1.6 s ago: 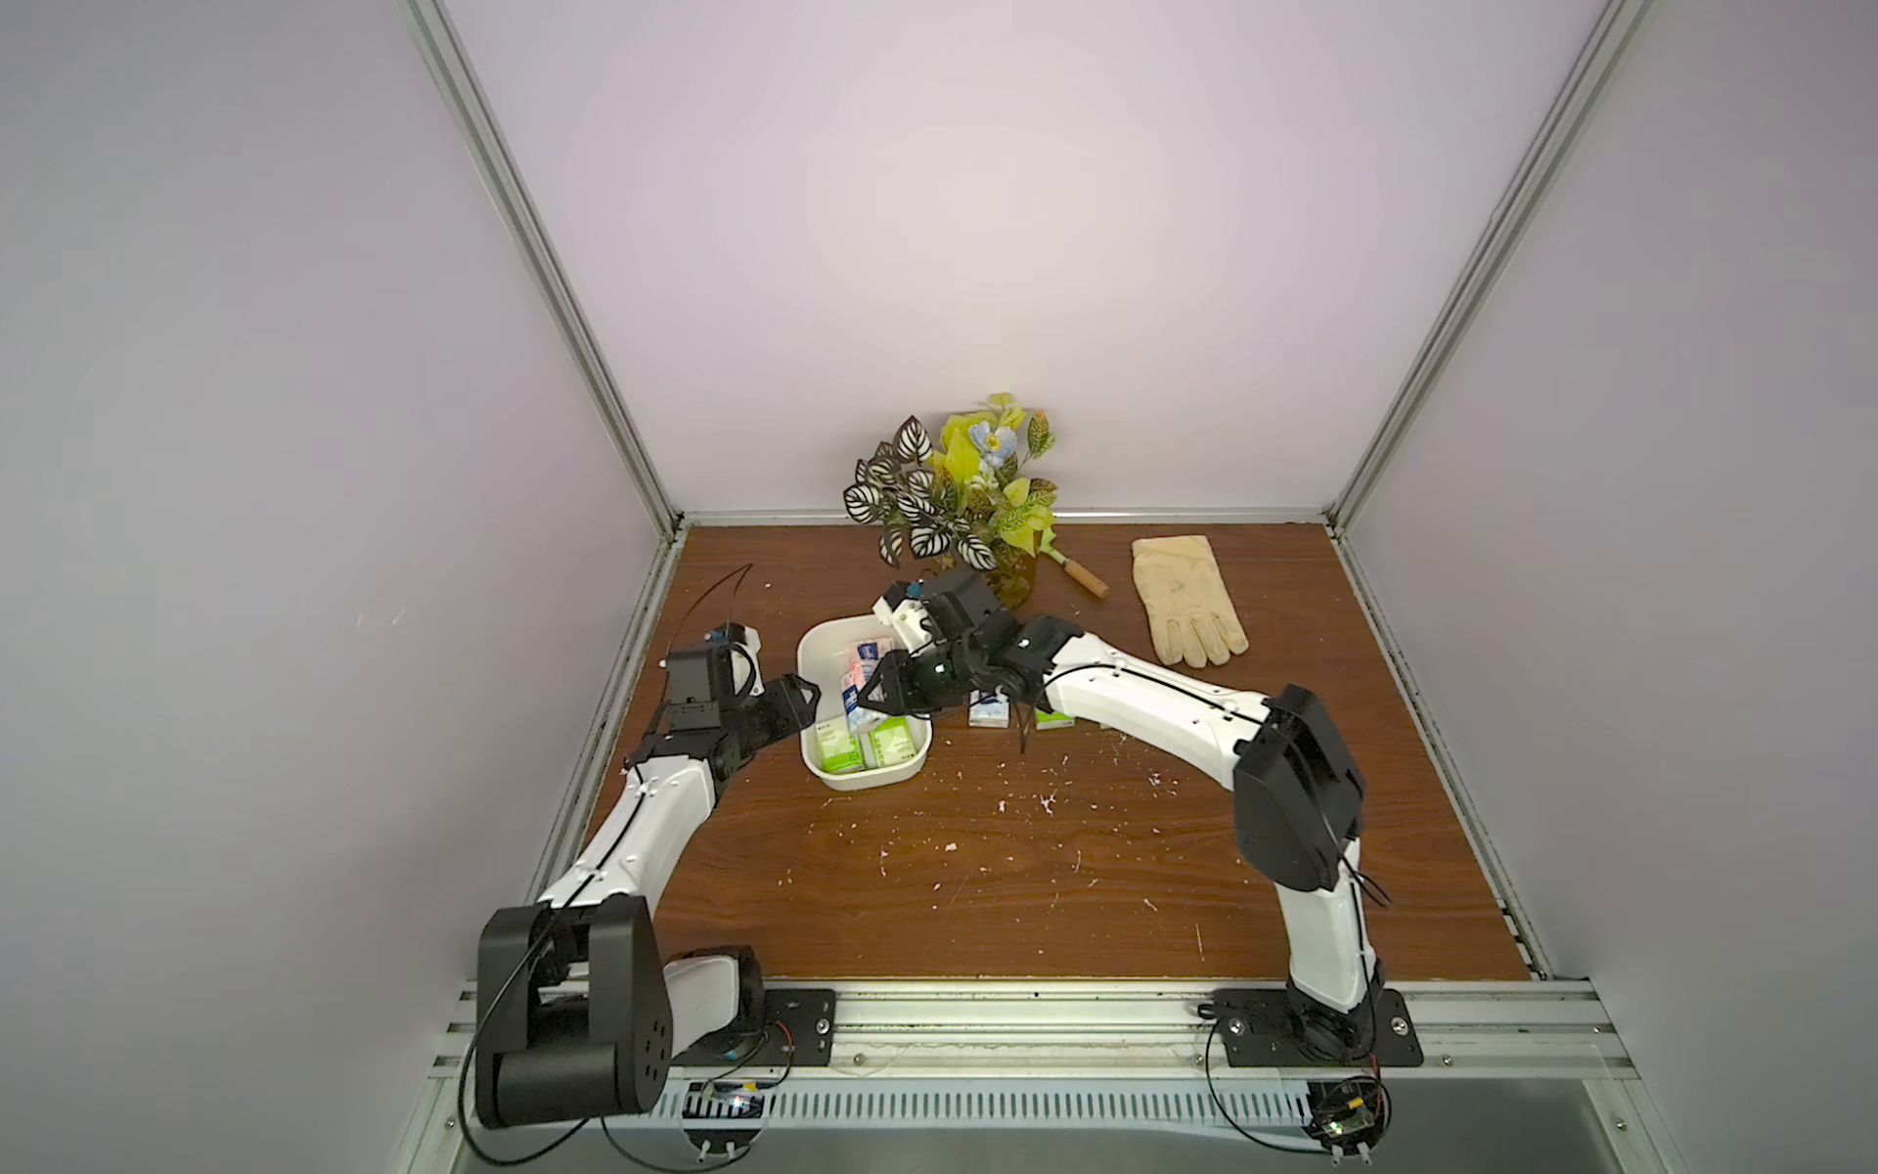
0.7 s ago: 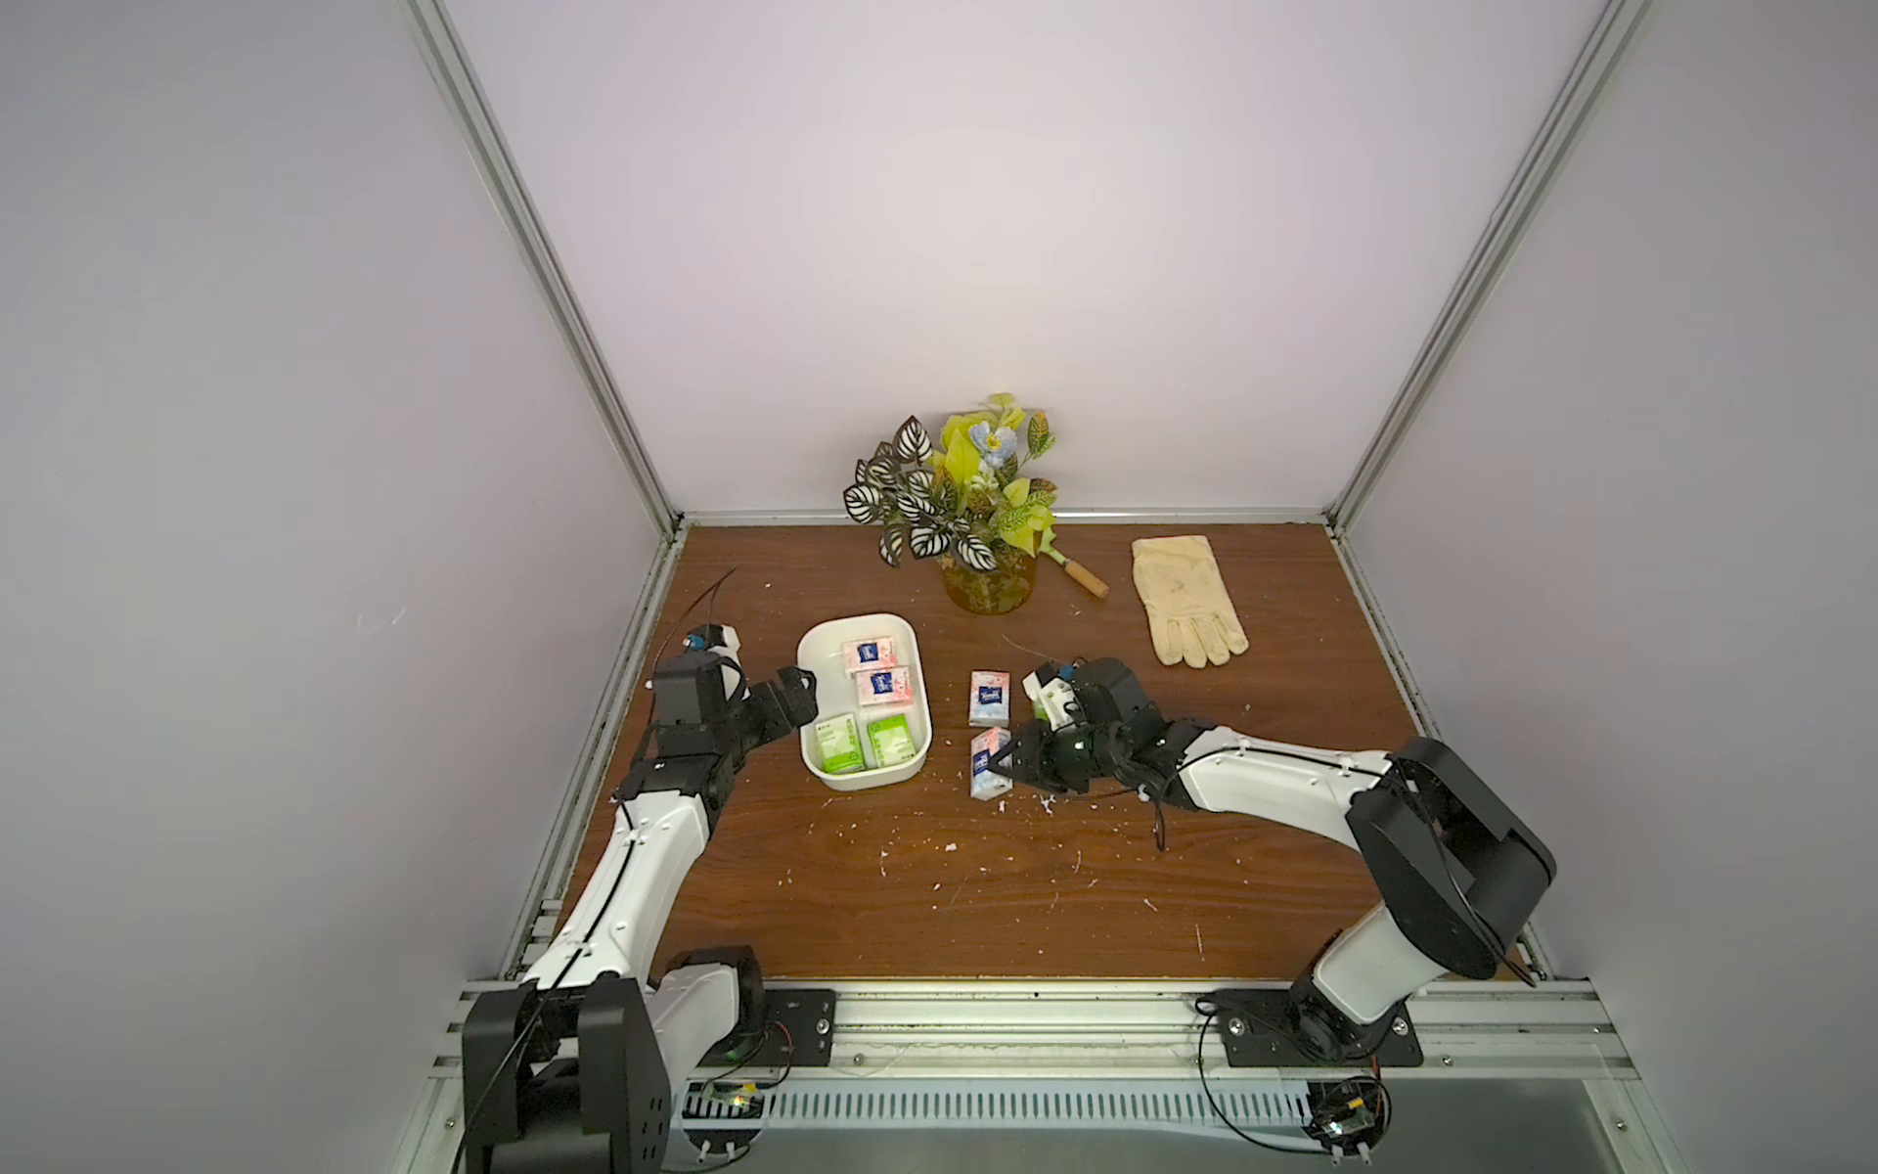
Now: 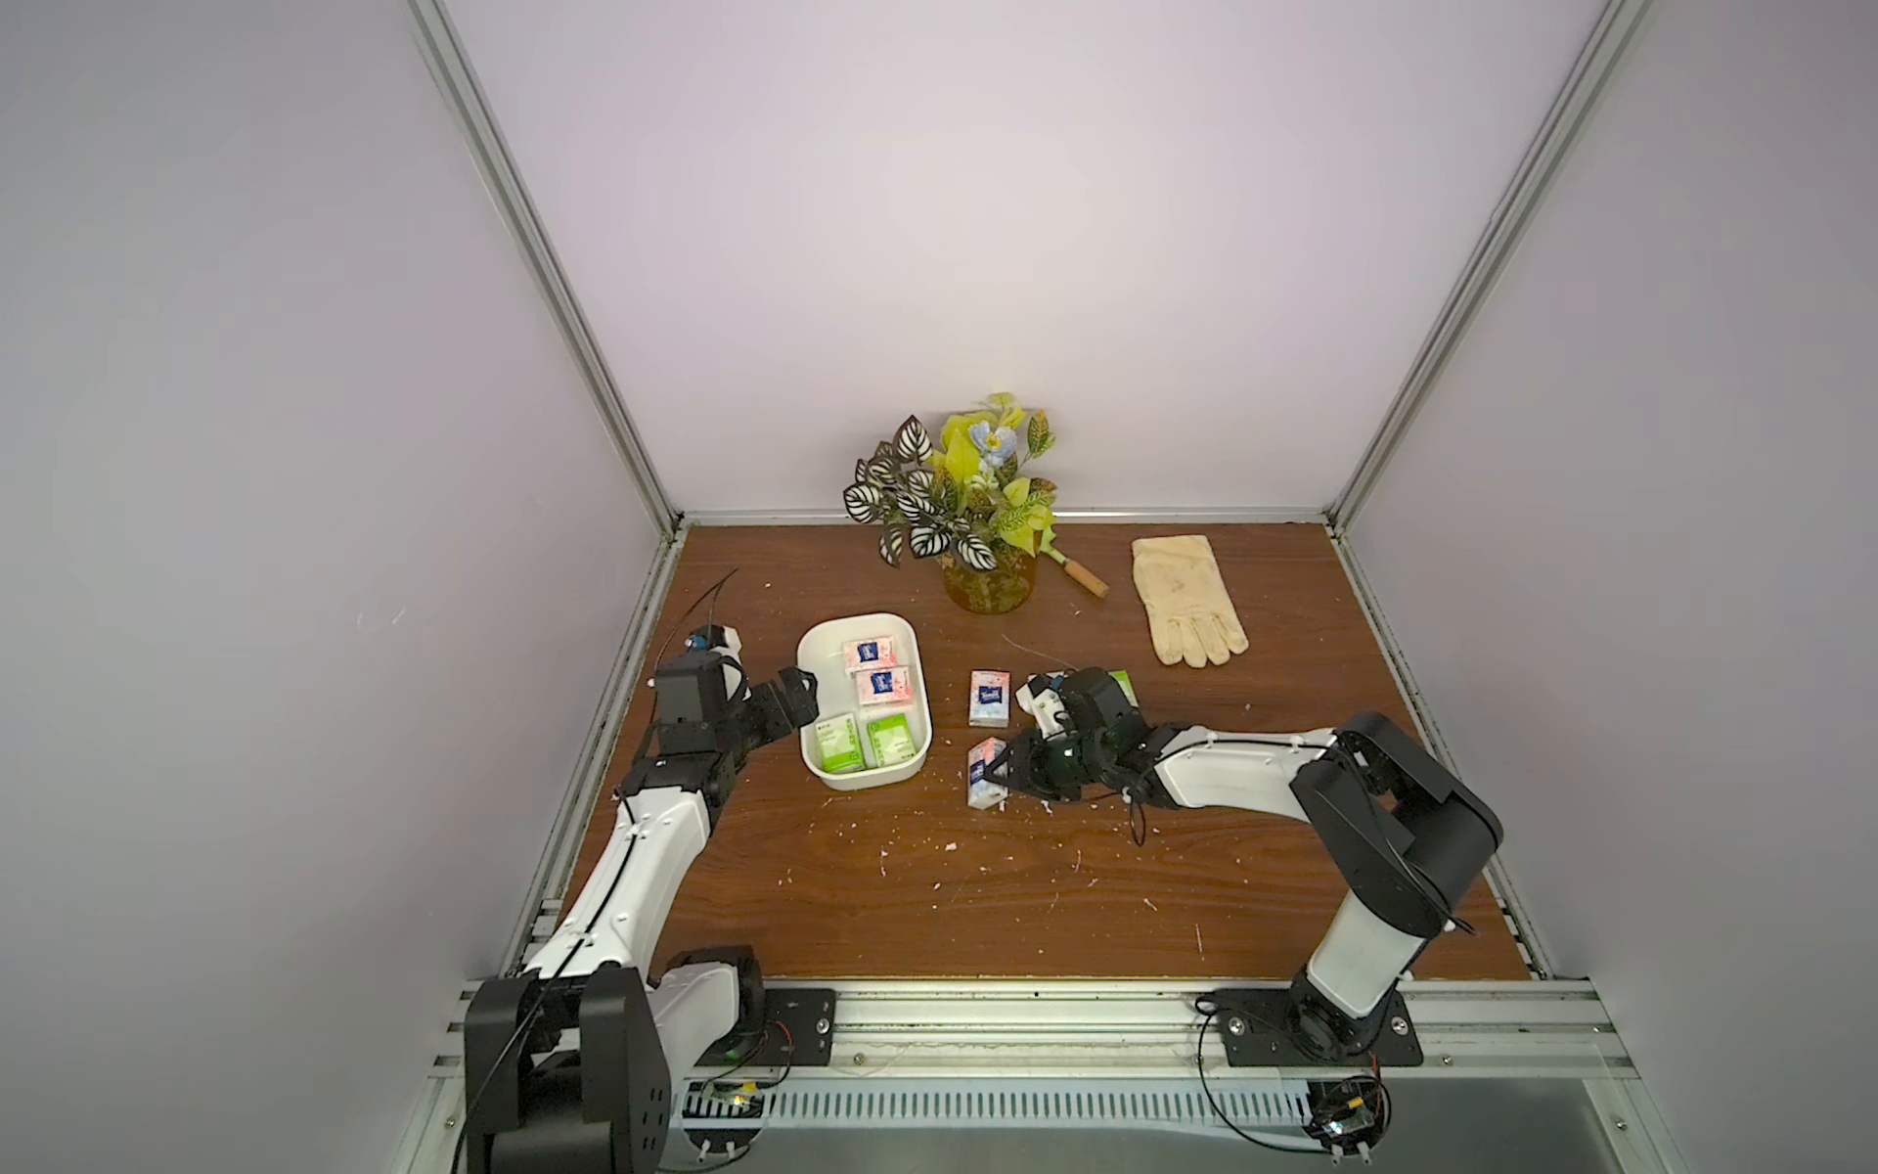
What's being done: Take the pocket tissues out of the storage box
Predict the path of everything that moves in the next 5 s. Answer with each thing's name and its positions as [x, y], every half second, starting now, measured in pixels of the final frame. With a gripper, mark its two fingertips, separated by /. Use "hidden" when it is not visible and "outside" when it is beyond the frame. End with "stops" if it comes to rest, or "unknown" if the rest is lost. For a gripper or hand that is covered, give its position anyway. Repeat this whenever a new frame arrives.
white storage box: [863, 701] [863, 701] [863, 701] [863, 701] [863, 701] [863, 704] [861, 730] [862, 744] stops
green tissue pack: [892, 740] [892, 740] [892, 740] [892, 740] [892, 740] [890, 742] [887, 770] [888, 785] stops
green tissue pack: [839, 745] [839, 745] [839, 745] [839, 745] [839, 745] [837, 748] [834, 772] [835, 787] stops
robot's left gripper: [751, 705]/[813, 679] [752, 706]/[813, 679] [753, 708]/[815, 681] [789, 701]/[826, 683] [801, 702]/[817, 695] [812, 708]/[815, 707] [807, 729]/[809, 729] [812, 748]/[814, 748] stops
robot's right gripper: [983, 775]/[994, 779] [981, 773]/[1003, 781] [991, 747]/[1027, 753] [956, 670]/[1000, 660] [929, 682]/[972, 658] [902, 698]/[939, 660] [883, 720]/[909, 677] [882, 750]/[897, 707] stops

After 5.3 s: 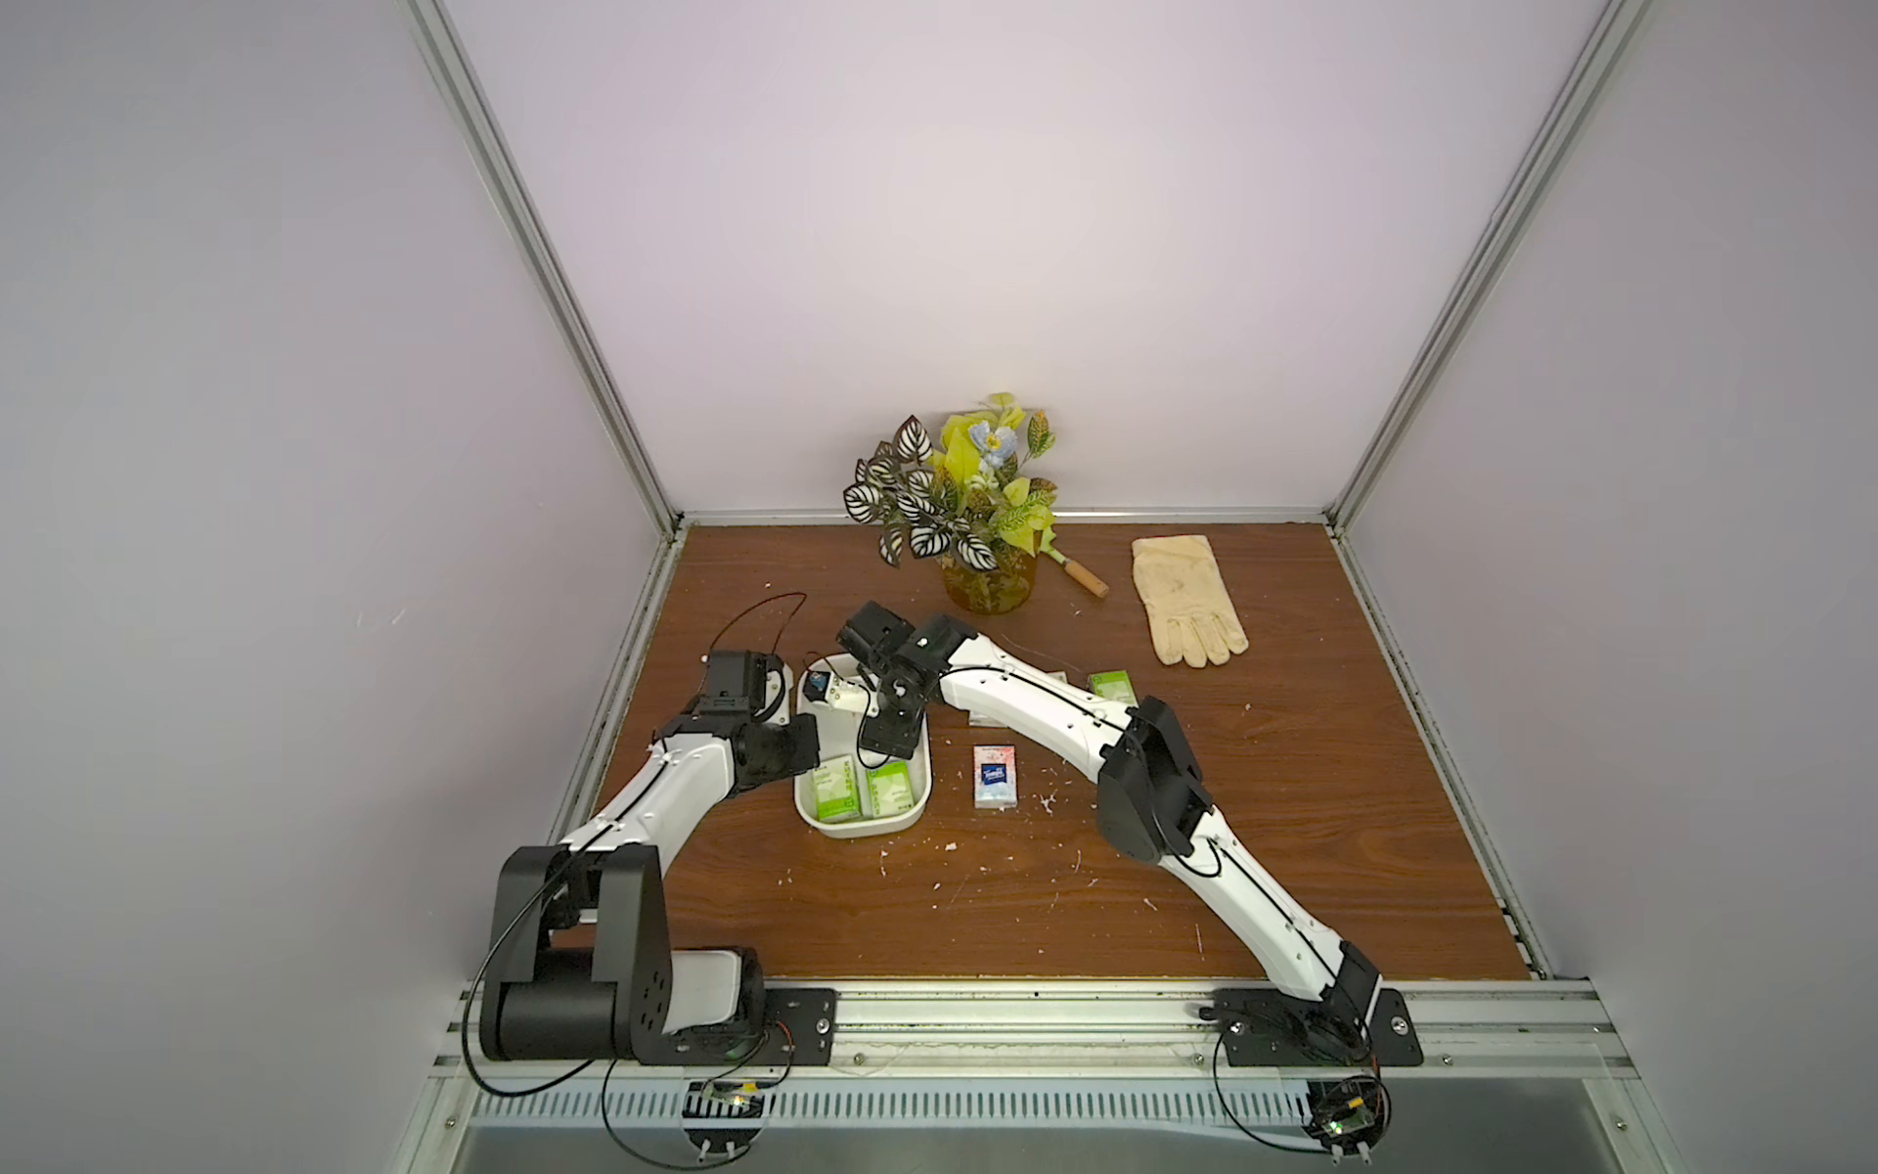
pink tissue pack: hidden hidden hidden hidden hidden [886, 637] hidden hidden [1065, 776] stops
robot's left gripper: [811, 751]/[814, 750] [812, 750]/[814, 749] [812, 750]/[814, 749] [810, 751]/[817, 749] [793, 717]/[822, 710] [739, 696]/[809, 676] stops
robot's right gripper: [876, 748]/[885, 701] [876, 754]/[885, 709] [874, 757]/[884, 708] [874, 749]/[881, 717] [870, 736]/[881, 706] [882, 661]/[903, 634] [988, 721]/[1017, 703] [1046, 761]/[1079, 755] [1045, 781]/[1078, 777] [1039, 783]/[1083, 779] [1015, 742]/[1070, 733]

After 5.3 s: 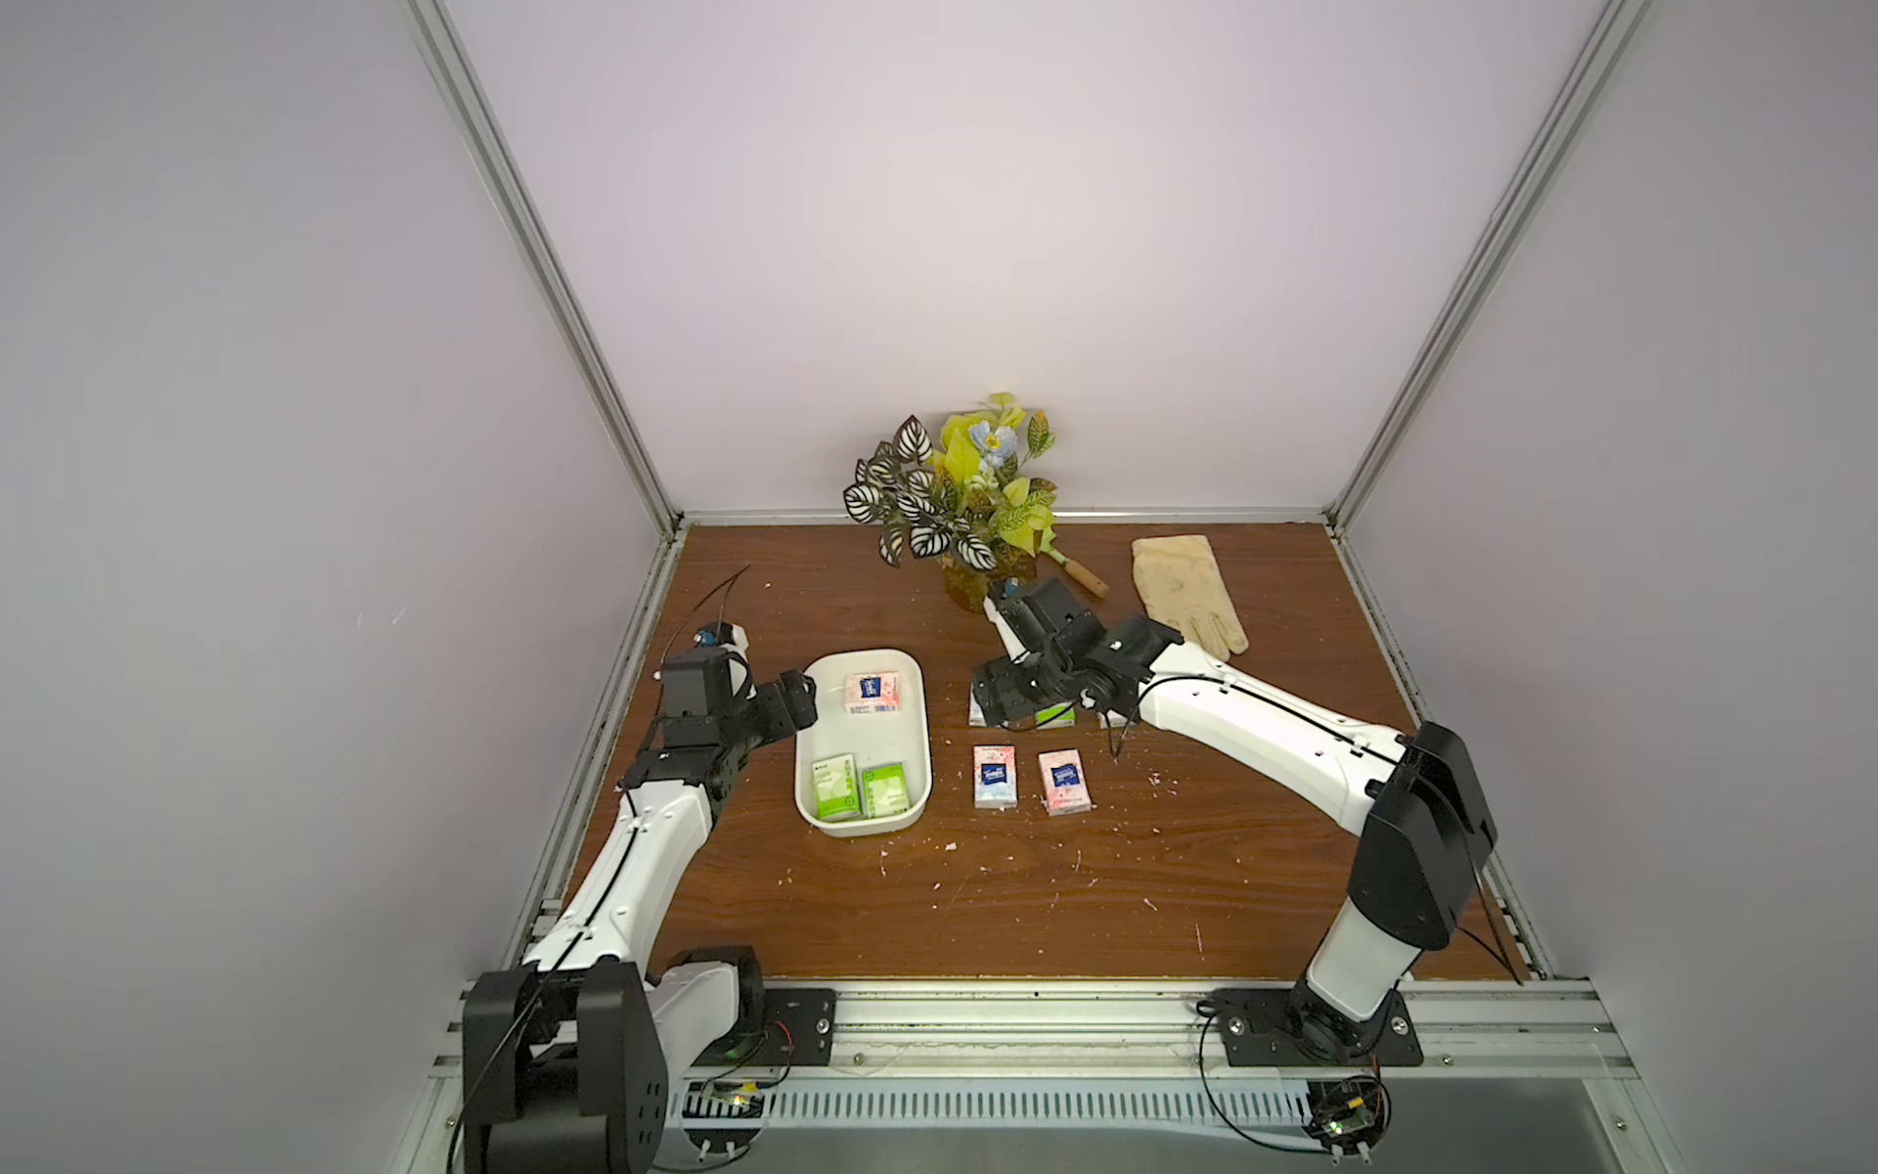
pink tissue pack: [872, 690] [872, 690] [872, 690] [872, 690] hidden hidden hidden hidden [872, 656] [934, 642] hidden
robot's left gripper: [755, 704]/[812, 683] [788, 728]/[825, 713] [806, 734]/[818, 729] [810, 734]/[812, 733] [817, 735]/[819, 735] [823, 737]/[825, 737] [824, 740]/[825, 740] [815, 742]/[835, 738] [786, 708]/[834, 701] [736, 690]/[806, 671] [725, 688]/[794, 664]
robot's right gripper: [973, 695]/[1030, 672] [890, 683]/[936, 633] [852, 698]/[881, 646] [860, 722]/[874, 666] [869, 716]/[880, 660] [878, 729]/[887, 676] [878, 728]/[885, 695] [876, 722]/[885, 692] [870, 670]/[885, 641] [928, 669]/[950, 642] [1064, 727]/[1096, 714]

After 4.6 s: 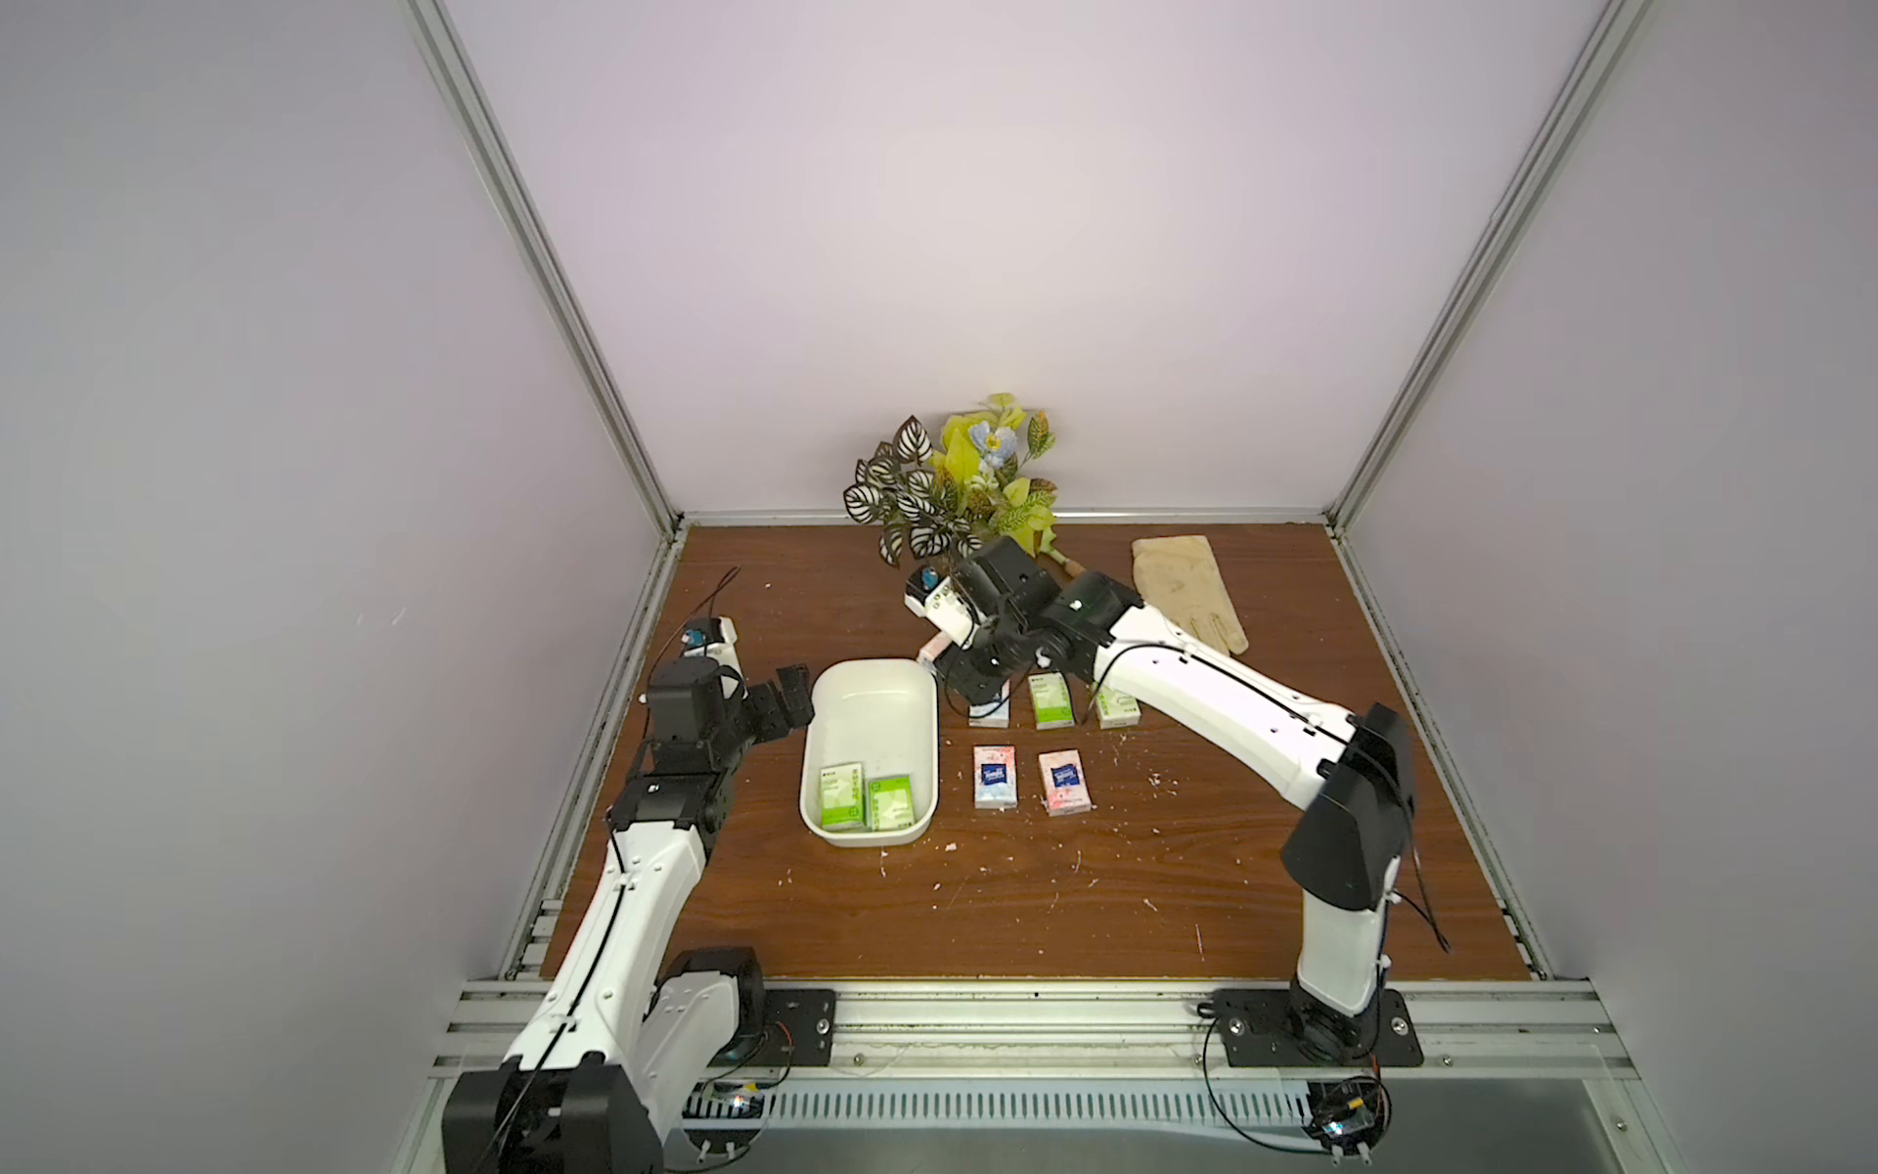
pink tissue pack: [945, 646] hidden hidden [1136, 778] [1136, 778] [1136, 778] [1136, 778] [1136, 778] [1136, 778] hidden hidden
robot's left gripper: [734, 688]/[804, 669] [725, 688]/[793, 664] [724, 686]/[793, 662] [725, 687]/[793, 663] [728, 690]/[795, 665] [753, 711]/[811, 689] [797, 734]/[831, 719] [814, 730]/[820, 727] [812, 745]/[814, 744] stops
robot's right gripper: [940, 675]/[964, 648] [1083, 736]/[1116, 726] [1117, 778]/[1152, 774] [1114, 785]/[1150, 780] [1107, 778]/[1158, 771] [1021, 692]/[1077, 683] [878, 736]/[929, 709] [852, 780]/[897, 749] [863, 792]/[906, 761] [881, 805]/[924, 774] [883, 813]/[924, 783]

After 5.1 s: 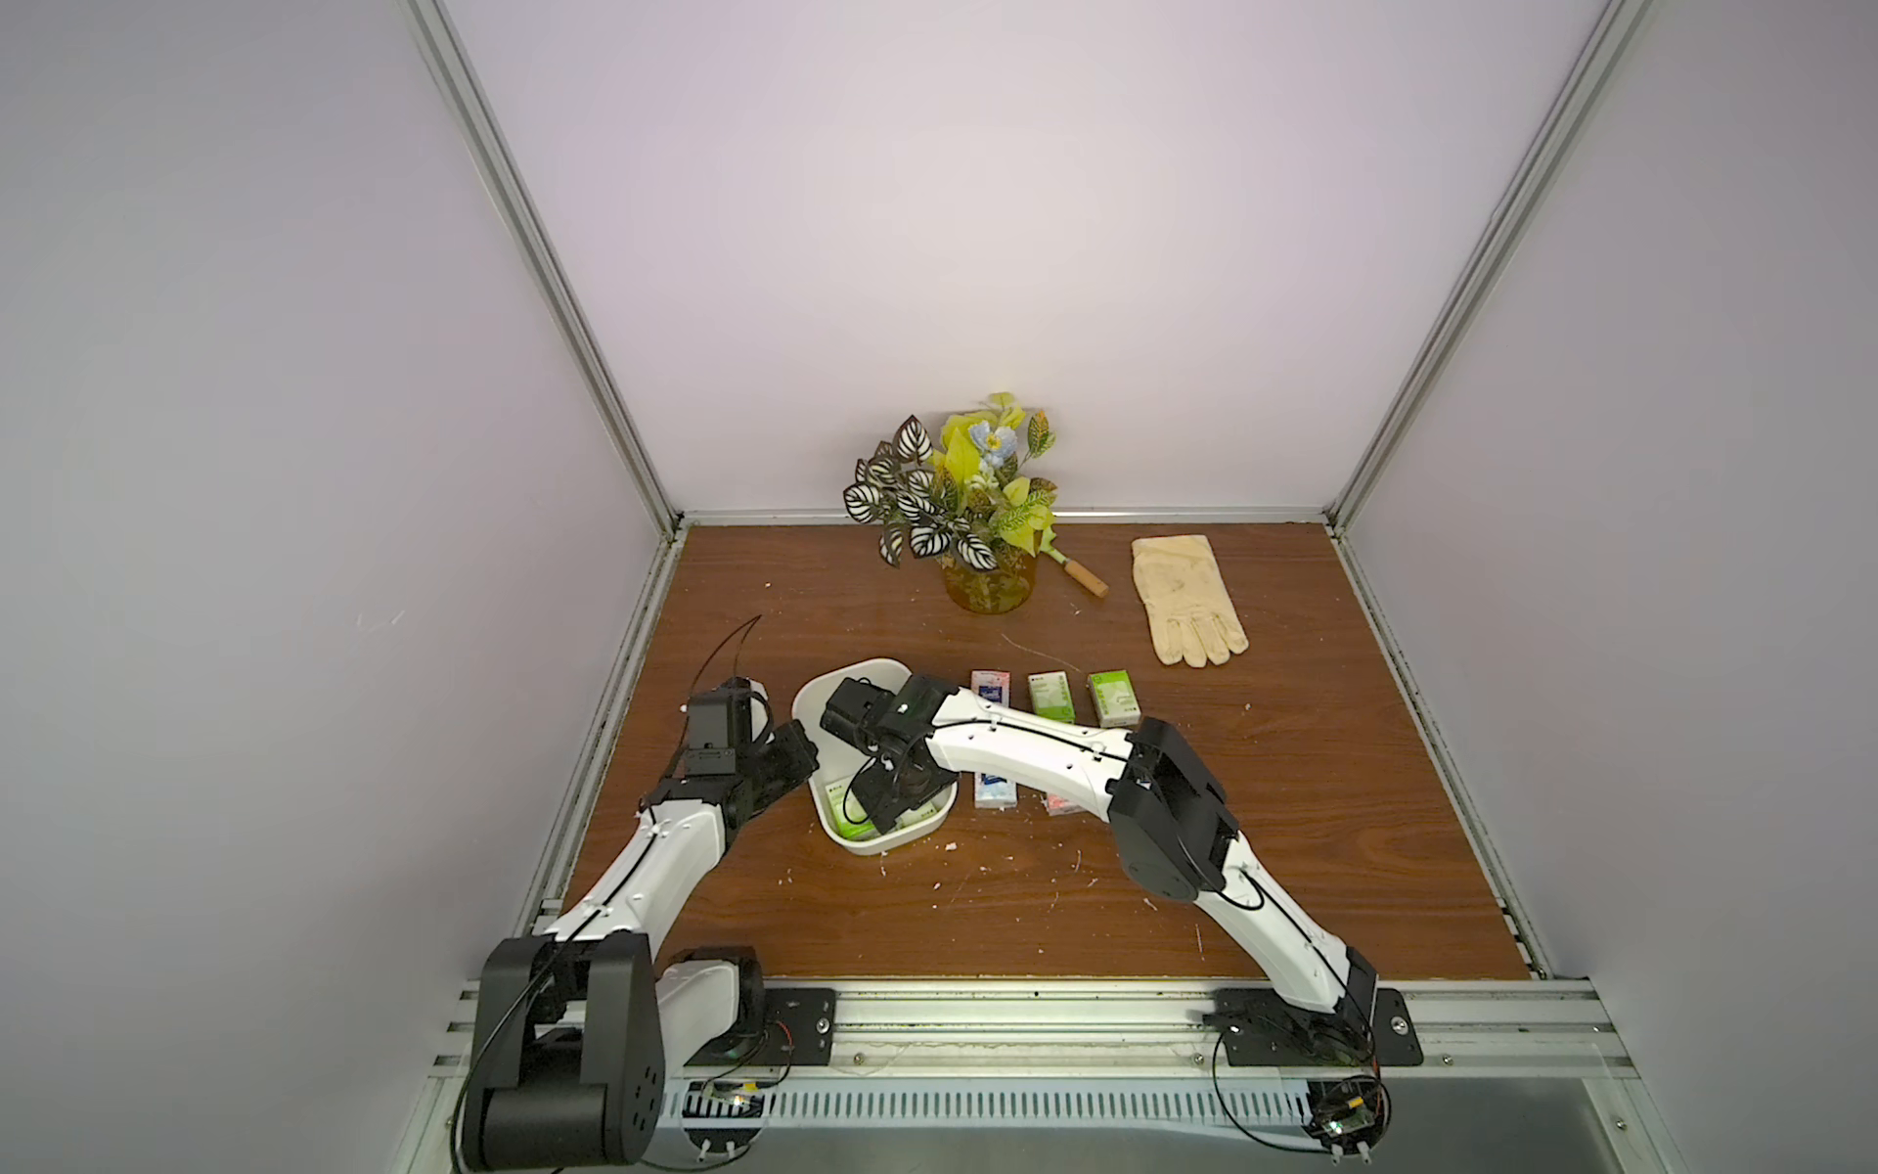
green tissue pack: [907, 798] [907, 798] [907, 796] [922, 781] [952, 764] [1011, 834] [1004, 867] stops
robot's left gripper: [815, 749]/[816, 748] [815, 748]/[816, 747] [805, 753]/[818, 744] [781, 723]/[820, 701] [759, 709]/[812, 684] [761, 711]/[814, 686] [759, 715]/[813, 689] [759, 718]/[814, 692] [763, 715]/[817, 690] [784, 723]/[820, 707] [794, 719]/[816, 708]
robot's right gripper: [884, 813]/[925, 783] [887, 809]/[928, 777] [883, 799]/[914, 777] [869, 758]/[901, 738] [916, 751]/[952, 734] [989, 830]/[1025, 816] [978, 866]/[1013, 851] [972, 870]/[1018, 850] [924, 803]/[982, 775] [845, 777]/[899, 742] [841, 794]/[892, 758]

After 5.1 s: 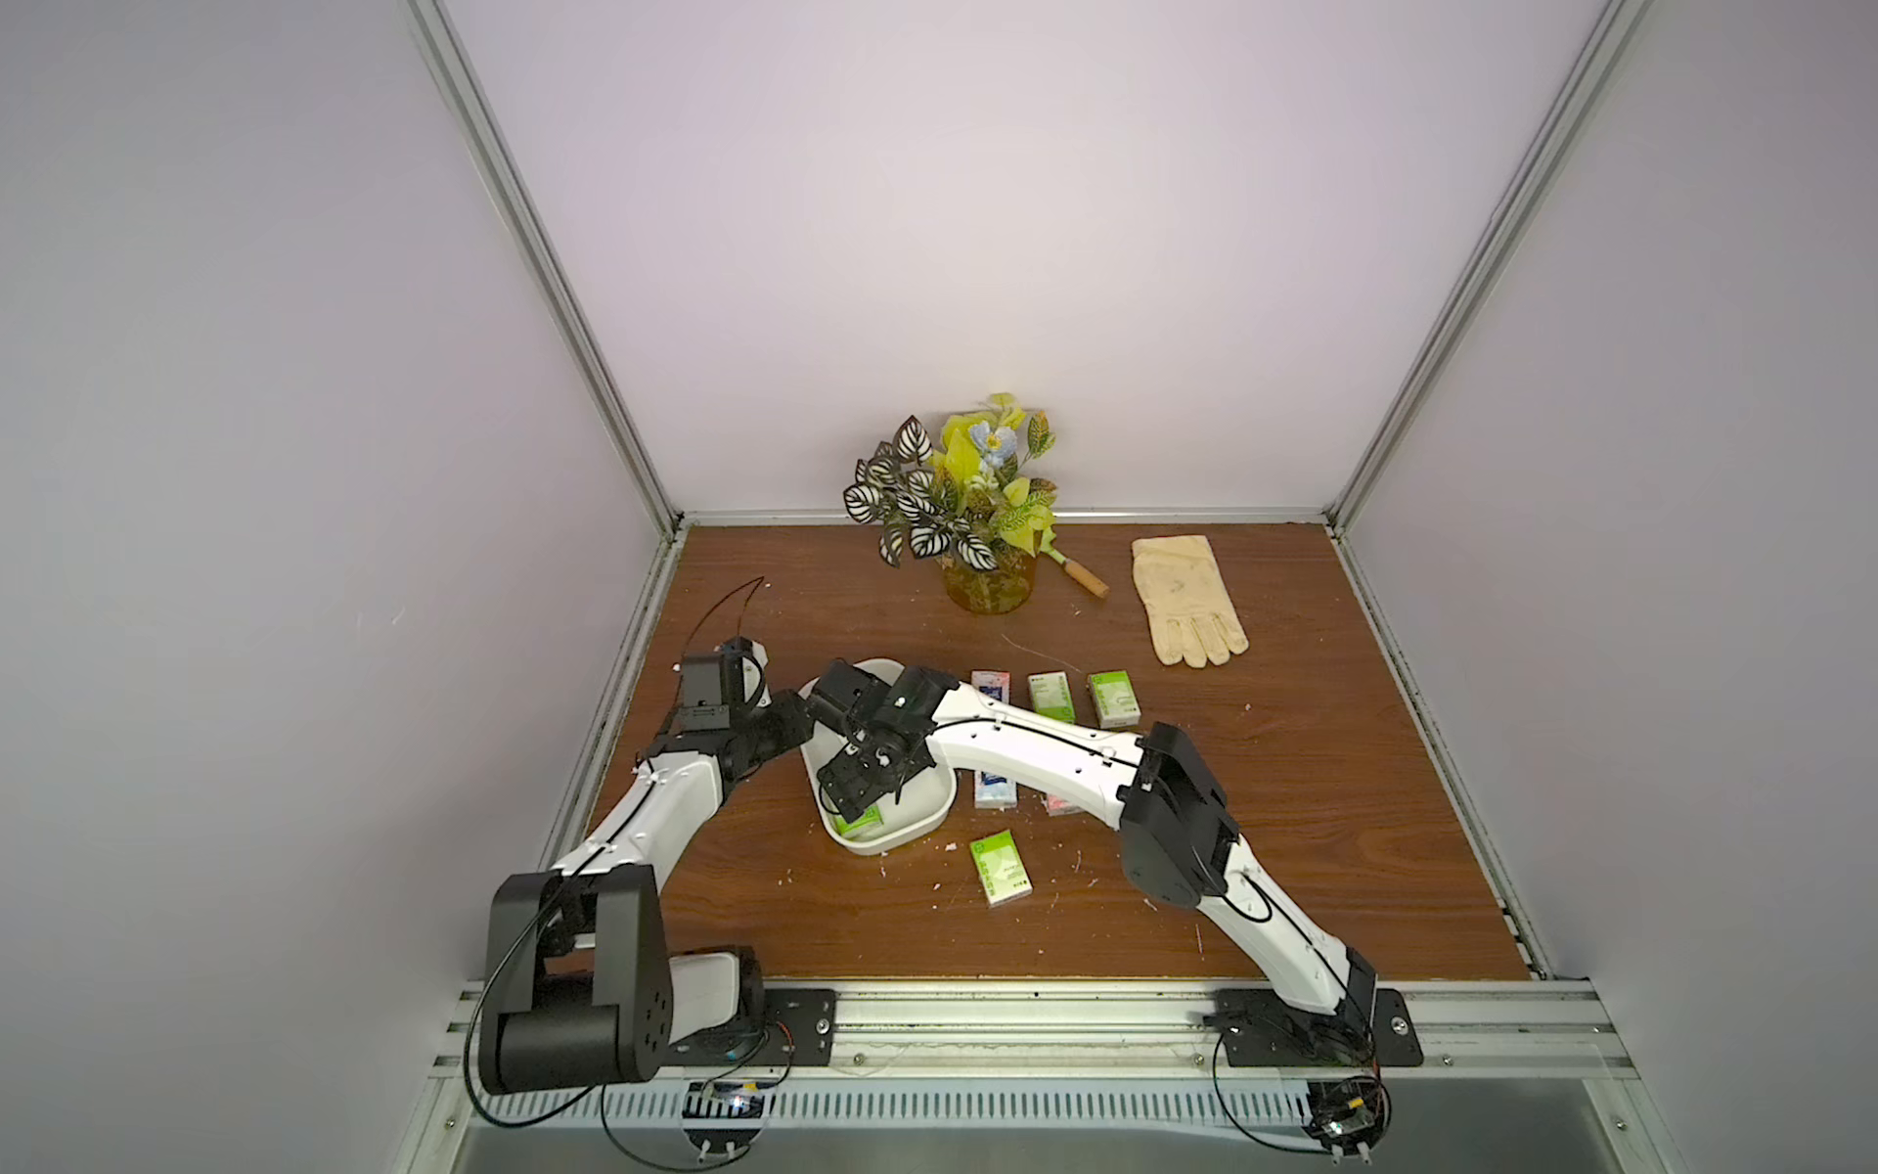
robot's left gripper: [796, 719]/[816, 709] [803, 719]/[811, 715] [806, 718]/[810, 716] [808, 716]/[810, 716] [808, 716]/[810, 716] [789, 708]/[815, 697] [785, 668]/[829, 663] [845, 710]/[895, 723] [900, 751]/[949, 776] stops
robot's right gripper: [840, 800]/[890, 763] [831, 823]/[878, 786] [844, 807]/[885, 775] [860, 788]/[902, 755] [855, 794]/[898, 762] [861, 777]/[889, 758] [869, 712]/[900, 693] [977, 777]/[1010, 760] [1081, 850]/[1116, 840] [1062, 872]/[1095, 864] [1060, 878]/[1095, 871]

